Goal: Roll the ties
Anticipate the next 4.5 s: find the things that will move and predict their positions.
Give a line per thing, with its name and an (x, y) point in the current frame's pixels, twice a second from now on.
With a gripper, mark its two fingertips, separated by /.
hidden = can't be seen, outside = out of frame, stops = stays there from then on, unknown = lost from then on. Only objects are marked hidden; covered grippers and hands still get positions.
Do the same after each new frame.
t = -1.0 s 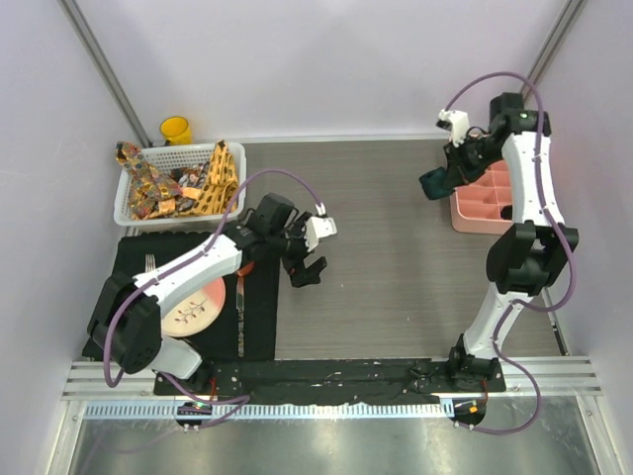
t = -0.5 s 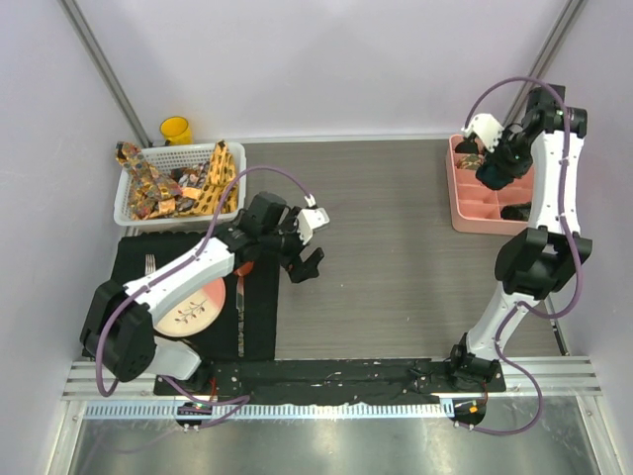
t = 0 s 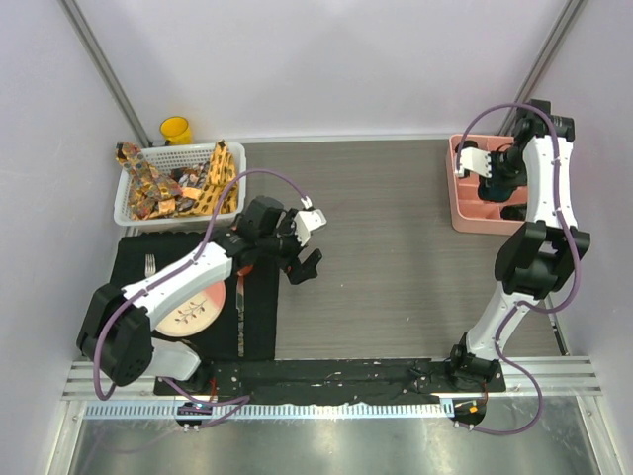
dark teal rolled tie: (494, 190) (487, 199) (484, 205) (484, 209) (484, 209) hidden hidden (484, 209) stops
robot's left gripper: (302, 245)/(317, 274) (302, 243)/(317, 270) (299, 243)/(316, 269) (298, 241)/(315, 267) (298, 241)/(315, 267) (299, 240)/(315, 266) (300, 238)/(315, 265) (284, 210)/(308, 234) (237, 171)/(271, 186) (230, 224)/(263, 235)
robot's right gripper: (503, 186)/(503, 185) (490, 196)/(490, 195) (493, 200)/(493, 199) (492, 209)/(492, 208) (492, 213)/(490, 207) (491, 219)/(488, 211) (496, 213)/(491, 196) (484, 174)/(500, 142) (392, 191)/(417, 178) (377, 246)/(403, 231)

